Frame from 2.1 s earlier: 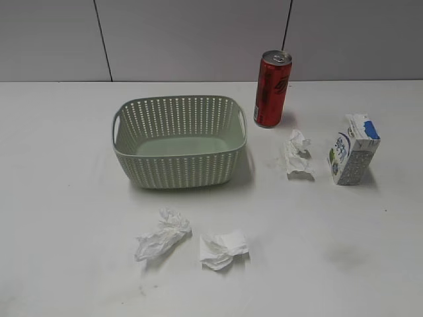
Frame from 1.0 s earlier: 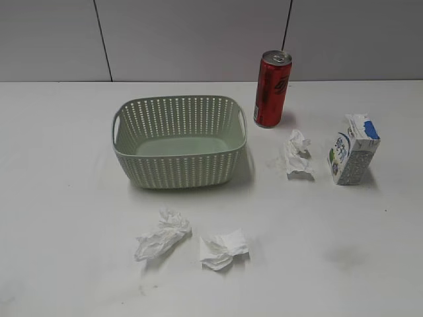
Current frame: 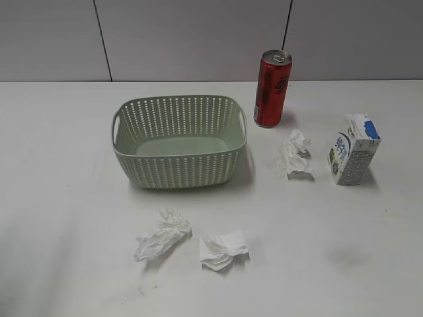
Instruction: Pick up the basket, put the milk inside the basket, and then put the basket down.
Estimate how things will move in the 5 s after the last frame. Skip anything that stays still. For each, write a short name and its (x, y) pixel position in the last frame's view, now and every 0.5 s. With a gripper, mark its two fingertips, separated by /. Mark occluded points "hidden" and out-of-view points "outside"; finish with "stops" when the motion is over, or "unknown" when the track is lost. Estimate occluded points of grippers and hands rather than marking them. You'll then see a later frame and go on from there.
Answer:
green perforated plastic basket: (179, 142) (179, 142) (178, 141) (175, 138) (172, 135) (162, 127) (145, 115) (144, 113) stops
robot's left gripper: outside (5, 44)/(48, 33) (99, 114)/(133, 110) (113, 143)/(139, 141) (127, 138)/(127, 138) (116, 129)/(116, 129) (92, 110)/(92, 110) (90, 108)/(90, 108) stops
robot's right gripper: outside outside outside outside outside outside outside outside outside outside (403, 79)/outside

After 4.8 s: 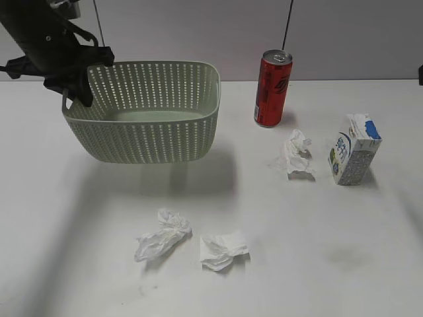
green perforated plastic basket: (143, 112) (143, 112) (142, 112) (143, 108) (143, 108) (147, 111) (150, 113) (153, 114) (151, 118) (151, 119) (154, 117)
white and blue milk carton: (354, 150) (354, 150) (354, 150) (352, 150) (359, 137) (295, 106) (231, 74) (188, 80) (179, 105) (178, 106) (180, 101)
robot's left gripper: (89, 106)/(89, 106) (90, 106)/(90, 106) (89, 106)/(89, 106) (89, 103)/(89, 103) (89, 102)/(89, 102) (89, 102)/(89, 102) (88, 104)/(88, 104) (99, 106)/(99, 106) (95, 107)/(95, 107) (96, 107)/(96, 107) (100, 106)/(100, 106)
robot's right gripper: outside (352, 102)/(396, 100) (332, 155)/(371, 154) (337, 163)/(360, 163) (343, 158)/(363, 158) (344, 93)/(366, 91) (229, 13)/(252, 9) (176, 90)/(196, 85) (156, 113)/(183, 107) (161, 73)/(195, 63) outside

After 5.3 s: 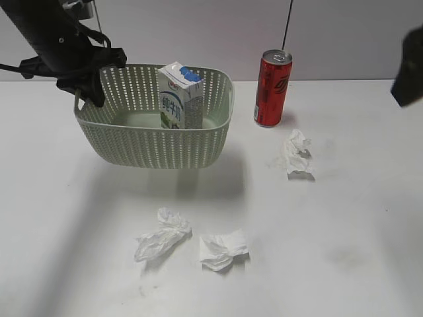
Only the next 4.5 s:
green perforated plastic basket: (155, 116) (164, 124) (170, 133) (171, 144) stops
white and blue milk carton: (181, 100) (187, 109) (192, 119) (193, 132) stops
robot's left gripper: (102, 105)/(102, 105) (108, 103)/(108, 103) (121, 126)/(121, 126) (116, 135)/(134, 133) (86, 95)/(126, 91) outside/(28, 19) outside outside outside outside
robot's right gripper: (373, 59)/(418, 44) outside outside outside outside outside outside outside outside outside

